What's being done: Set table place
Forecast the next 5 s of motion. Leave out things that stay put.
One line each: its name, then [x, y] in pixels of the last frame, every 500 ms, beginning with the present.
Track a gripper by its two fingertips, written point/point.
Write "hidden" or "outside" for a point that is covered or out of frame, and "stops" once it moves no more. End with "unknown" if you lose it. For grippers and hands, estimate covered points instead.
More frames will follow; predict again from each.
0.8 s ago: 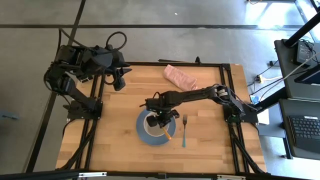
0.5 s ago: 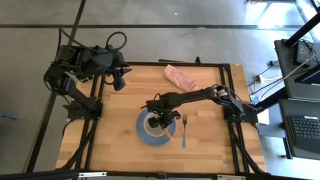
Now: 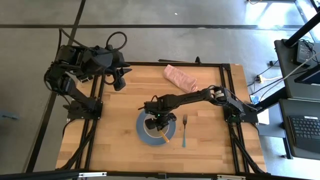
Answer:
robot's left gripper: [130, 67]/[132, 70] [132, 76]/[132, 80] [132, 80]/[132, 83] [132, 81]/[132, 85] [132, 83]/[132, 86] [106, 78]/[106, 81] [61, 67]/[59, 70] [66, 76]/[64, 79] [88, 89]/[86, 92] [99, 98]/[97, 101] [110, 107]/[108, 110]
robot's right gripper: [158, 131]/[159, 130] [156, 129]/[159, 128] [153, 129]/[156, 128] [142, 119]/[144, 118] [162, 98]/[163, 96] [204, 87]/[203, 84] [232, 76]/[231, 73] [235, 83]/[233, 79] [221, 98]/[219, 94] [224, 102]/[221, 99] [219, 104]/[216, 101]

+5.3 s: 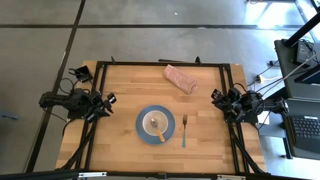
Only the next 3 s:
robot's left gripper: [112, 113]/[110, 116] [114, 120]/[112, 122] [117, 122]/[115, 124] stops
robot's right gripper: [215, 105]/[213, 103] [212, 107]/[209, 105] [204, 112]/[202, 110] stops

